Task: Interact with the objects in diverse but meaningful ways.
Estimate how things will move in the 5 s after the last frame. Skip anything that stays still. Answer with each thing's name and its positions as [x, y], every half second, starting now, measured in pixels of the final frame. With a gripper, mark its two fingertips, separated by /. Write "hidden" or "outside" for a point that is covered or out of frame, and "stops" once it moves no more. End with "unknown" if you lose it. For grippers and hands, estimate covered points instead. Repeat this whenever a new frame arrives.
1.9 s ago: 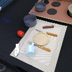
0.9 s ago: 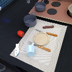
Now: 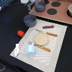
gray two-handled pot: [30, 20] [30, 20] [30, 20] [30, 20] [30, 20] [30, 20] [30, 20] [30, 20] [30, 21] [29, 22] [30, 21]
gripper: [31, 6]/[34, 4] [32, 8]/[34, 7] [32, 11]/[35, 9] [33, 13]/[35, 12] [32, 15]/[35, 15] [33, 18]/[35, 17] [33, 20]/[36, 19] [33, 22]/[35, 21] [32, 23]/[35, 23] [33, 23]/[36, 22] [34, 19]/[37, 19]

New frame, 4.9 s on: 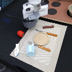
gray two-handled pot: [29, 21] [31, 19] [34, 17] [36, 14] [38, 12] [41, 11] [44, 11] [47, 10] [49, 10] [51, 9] [52, 9]
gripper: [34, 20]/[37, 20] [35, 18]/[38, 17] [38, 16]/[41, 15] [41, 13]/[44, 12] [43, 11]/[46, 10] [46, 11]/[49, 10] [49, 10]/[51, 9] [50, 8]/[53, 7] [52, 8]/[55, 6] [55, 7]/[57, 5] [55, 7]/[57, 5]

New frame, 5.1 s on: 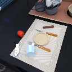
gripper: [55, 7]/[57, 5] [57, 3]/[60, 2] outside outside outside outside [49, 6]/[53, 5] [42, 13]/[46, 12] [37, 20]/[40, 18] [32, 23]/[35, 21] [28, 26]/[30, 24]

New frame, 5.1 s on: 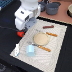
red tomato: [21, 34] [21, 34] [21, 34] [21, 34] [21, 34] [21, 34] [28, 30] [35, 26] [41, 23] [45, 27] [45, 31]
gripper: [27, 27]/[29, 25] [22, 30]/[24, 28] [19, 32]/[21, 30] [19, 34]/[21, 32] [19, 35]/[21, 33] [19, 35]/[22, 33] [28, 29]/[30, 27] [35, 25]/[38, 23] [40, 25]/[43, 23] [43, 29]/[46, 27] [43, 33]/[46, 32]

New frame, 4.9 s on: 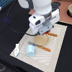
red tomato: [46, 30] [43, 34] [42, 35] [42, 37] [40, 37] [39, 37] [40, 37] [40, 37] [40, 37] [40, 37] [40, 37]
gripper: [44, 33]/[47, 31] [41, 35]/[44, 33] [40, 36]/[43, 35] [40, 36]/[43, 35] [40, 31]/[43, 29] [34, 33]/[38, 31] [29, 39]/[32, 36] [28, 41]/[29, 38] [28, 45]/[28, 41] [30, 48]/[31, 44] [31, 49]/[31, 45]

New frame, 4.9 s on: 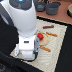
light blue faceted cup: [31, 51] [31, 51] hidden hidden [34, 36] [31, 34] [29, 31] [29, 31] [30, 32] stops
gripper: [31, 48]/[31, 45] [30, 49]/[30, 45] [31, 49]/[31, 46] [34, 44]/[34, 40] [34, 37]/[33, 33] [30, 32]/[30, 29] [27, 29]/[27, 26] [28, 30]/[28, 27] [29, 31]/[28, 28] [29, 31]/[29, 29] [30, 30]/[30, 28]

